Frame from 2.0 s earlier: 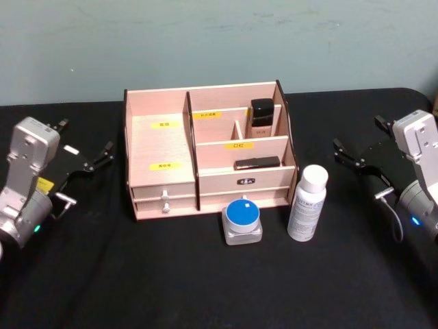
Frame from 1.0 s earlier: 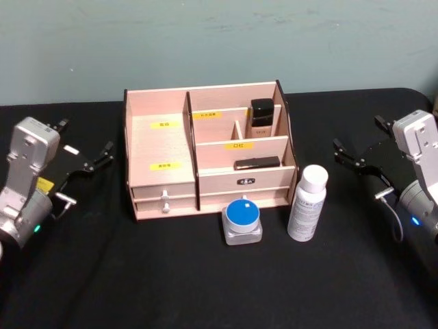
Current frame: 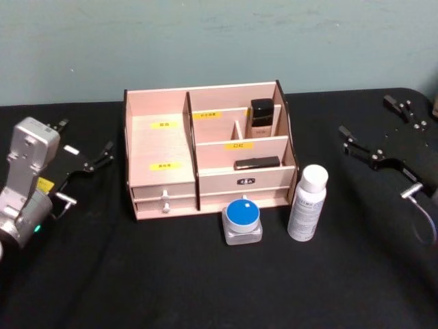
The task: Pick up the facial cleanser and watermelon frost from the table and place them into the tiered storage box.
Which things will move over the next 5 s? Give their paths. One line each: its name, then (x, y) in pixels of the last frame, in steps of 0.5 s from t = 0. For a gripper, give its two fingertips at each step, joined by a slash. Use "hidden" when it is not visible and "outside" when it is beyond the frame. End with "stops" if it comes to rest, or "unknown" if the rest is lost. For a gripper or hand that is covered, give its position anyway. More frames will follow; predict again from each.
white bottle: (307, 204) (307, 204) (307, 204) (307, 204) (307, 204) (307, 204) (307, 204) (308, 203) (309, 202) (310, 200) (303, 184)
robot's right gripper: (344, 131)/(386, 102) (335, 173)/(372, 137) (326, 210)/(360, 175) (317, 215)/(349, 182) (305, 212)/(336, 180) (295, 205)/(326, 174) (293, 205)/(323, 175) (296, 201)/(319, 178) (298, 198)/(317, 180) (299, 197)/(318, 179) (302, 186)/(321, 166)

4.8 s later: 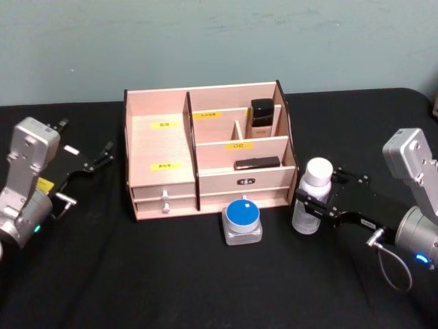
white bottle: (312, 196) (289, 166) (267, 136) (245, 109) (231, 96) (226, 92) (221, 99) (221, 110) (222, 119) stops
robot's right gripper: (301, 192)/(320, 173) (299, 169)/(318, 147) (268, 130)/(289, 107) (230, 105)/(250, 83) (217, 93)/(237, 72) (211, 89)/(231, 69) (209, 95)/(228, 76) (210, 107)/(228, 89) (210, 118)/(228, 100) (209, 118)/(229, 98) (206, 121)/(236, 91)

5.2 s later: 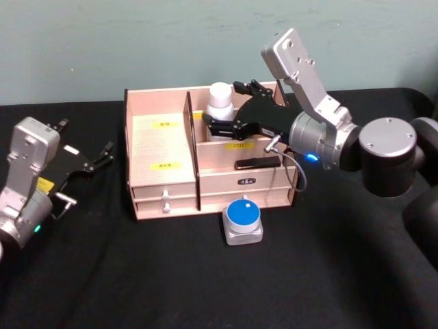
robot's right gripper: (208, 119)/(237, 88) (229, 145)/(260, 108) (251, 208)/(280, 168) (256, 239)/(283, 202) (250, 238)/(276, 202) (241, 233)/(268, 199) (234, 231)/(261, 198) (230, 230)/(257, 198) stops

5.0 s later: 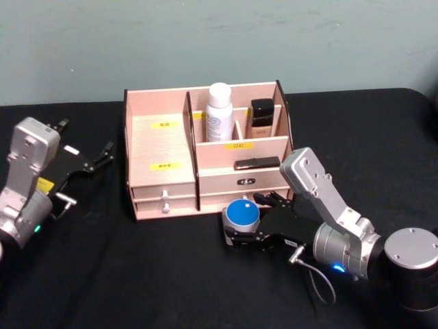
clear jar with blue lid: (242, 223) (242, 223) (241, 223) (240, 220) (227, 206) (190, 183) (172, 162) (170, 150) stops
robot's right gripper: (230, 230)/(257, 199) (230, 229)/(256, 200) (233, 225)/(253, 202) (233, 225)/(253, 202) (222, 210)/(242, 185) (183, 188)/(203, 159) (160, 165)/(182, 138) (162, 150)/(183, 126) (159, 152)/(181, 128) (159, 153)/(183, 127) (157, 153)/(187, 120)

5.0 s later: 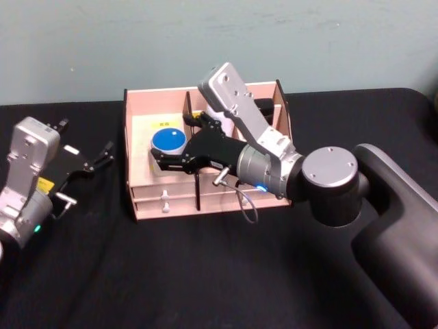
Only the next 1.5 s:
robot's right gripper: (157, 153)/(187, 120) (191, 118)/(226, 81) (290, 78)/(336, 50) (319, 94)/(362, 72)

